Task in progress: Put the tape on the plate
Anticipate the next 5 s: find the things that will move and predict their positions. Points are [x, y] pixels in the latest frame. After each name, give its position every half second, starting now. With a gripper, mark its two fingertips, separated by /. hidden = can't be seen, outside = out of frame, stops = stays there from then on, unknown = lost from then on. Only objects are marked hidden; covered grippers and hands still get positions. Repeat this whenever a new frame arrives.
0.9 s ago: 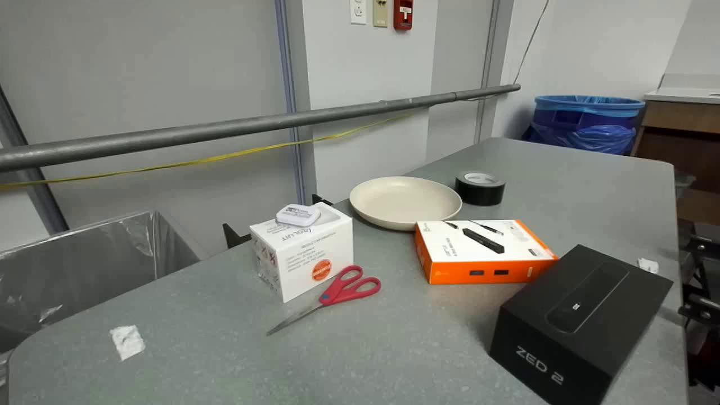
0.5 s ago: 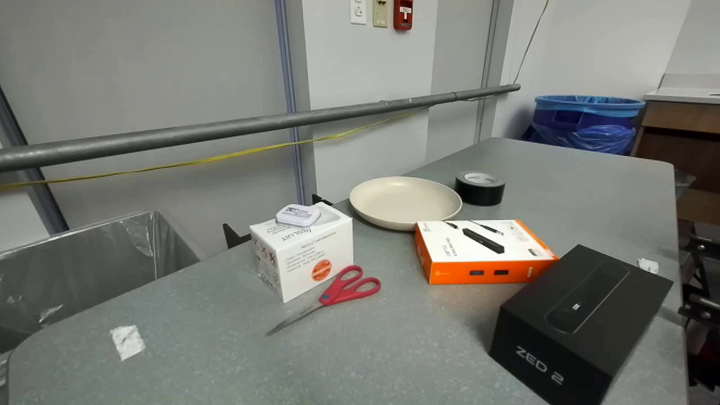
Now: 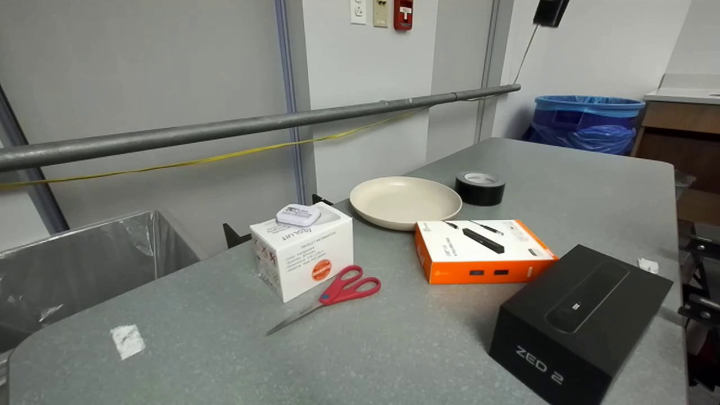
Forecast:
black tape roll: [479, 188] [479, 188] [479, 188] [479, 188] [479, 188] [479, 188] [477, 182] [452, 172] [423, 161] [418, 173] [416, 187]
black robot gripper: [542, 24]/[554, 26] [508, 106]/[524, 100] [497, 127]/[515, 118] [488, 145]/[507, 133] [474, 175]/[494, 162] [463, 193]/[481, 180] [463, 188]/[471, 182] [438, 176]/[444, 172] [408, 164]/[415, 159] [400, 169]/[412, 162] [396, 177]/[415, 168]

